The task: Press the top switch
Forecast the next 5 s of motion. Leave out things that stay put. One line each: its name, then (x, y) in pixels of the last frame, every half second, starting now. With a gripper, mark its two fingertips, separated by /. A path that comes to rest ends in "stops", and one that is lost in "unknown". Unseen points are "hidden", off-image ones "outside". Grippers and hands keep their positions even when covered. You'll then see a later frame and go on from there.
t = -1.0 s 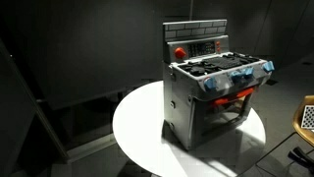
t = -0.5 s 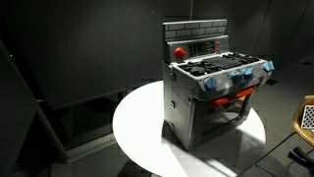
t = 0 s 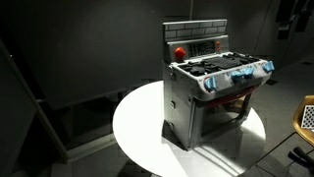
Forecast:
black robot gripper: (282, 38)/(300, 31) (252, 39)/(271, 33) (239, 42)/(259, 38) (235, 42)/(255, 38) (231, 42)/(251, 38) (227, 46)/(247, 43) (224, 47)/(243, 45) (220, 47)/(239, 45) (219, 47)/(238, 45) (221, 45)/(239, 44) (234, 41)/(255, 39)

